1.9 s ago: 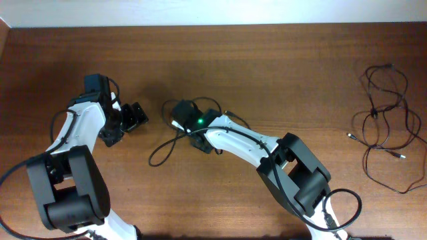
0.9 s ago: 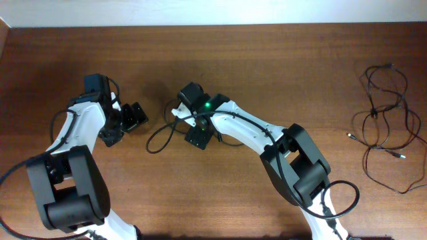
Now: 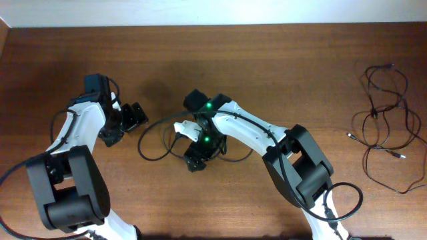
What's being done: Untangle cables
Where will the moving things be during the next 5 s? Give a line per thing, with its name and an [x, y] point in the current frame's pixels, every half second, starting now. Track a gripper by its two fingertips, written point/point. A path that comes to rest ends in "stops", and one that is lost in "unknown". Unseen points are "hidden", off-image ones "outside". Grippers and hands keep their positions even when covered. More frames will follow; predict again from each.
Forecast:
short black cable: [207, 141] [208, 140] [212, 136] [273, 95] [305, 87] [300, 101] [299, 103] [299, 103] [291, 105] [286, 107] [286, 107]
robot's right gripper: [191, 171]/[205, 151] [193, 162]/[200, 148] [198, 153]/[198, 153] [256, 58]/[256, 58] [297, 75]/[297, 75] [271, 97]/[297, 93] [279, 73]/[300, 78] [261, 97]/[286, 100] [229, 117]/[254, 110] [229, 102]/[254, 92] [222, 119]/[246, 110]

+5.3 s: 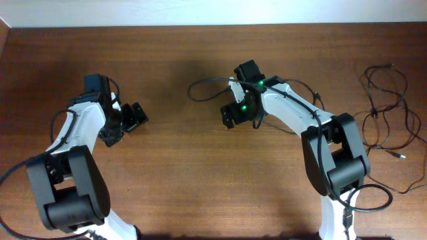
long thin looped black cable: [391, 127] [391, 127] [391, 127] [388, 126] [385, 126] [382, 127] stops
robot's right gripper: [225, 121]/[249, 113] [308, 82]/[339, 86] [370, 76]/[400, 89] [334, 86]/[355, 93] [335, 92]/[362, 99] [337, 101]/[369, 109] [335, 108]/[366, 117] stops

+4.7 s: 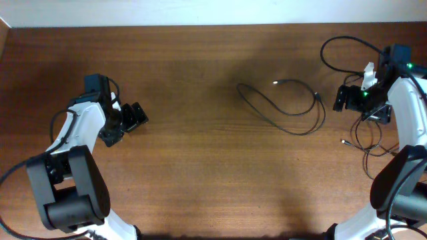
robot's left gripper: [120, 137]/[144, 120] [120, 137]/[144, 120] [120, 137]/[144, 120] [120, 137]/[144, 120] [120, 137]/[145, 120] [120, 137]/[145, 120] [120, 137]/[144, 120] [120, 137]/[144, 120] [120, 137]/[144, 120] [117, 133]/[142, 116] [158, 84]/[188, 88]
robot's right gripper: [335, 108]/[366, 117] [332, 93]/[368, 99] [340, 89]/[380, 94] [342, 89]/[382, 94] [367, 109]/[420, 113] [355, 160]/[407, 162] [333, 135]/[376, 135] [322, 143]/[359, 146] stops

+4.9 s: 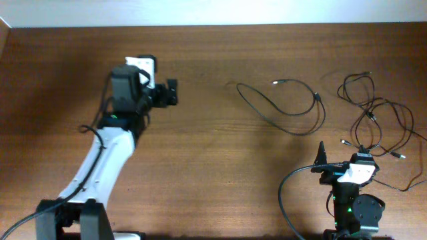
robot's left gripper: [144, 80]/[175, 81] [162, 131]/[190, 140] [160, 152]/[187, 163] [156, 163]/[184, 174] [138, 149]/[171, 156] [123, 145]/[159, 149] [121, 147]/[156, 147] stops

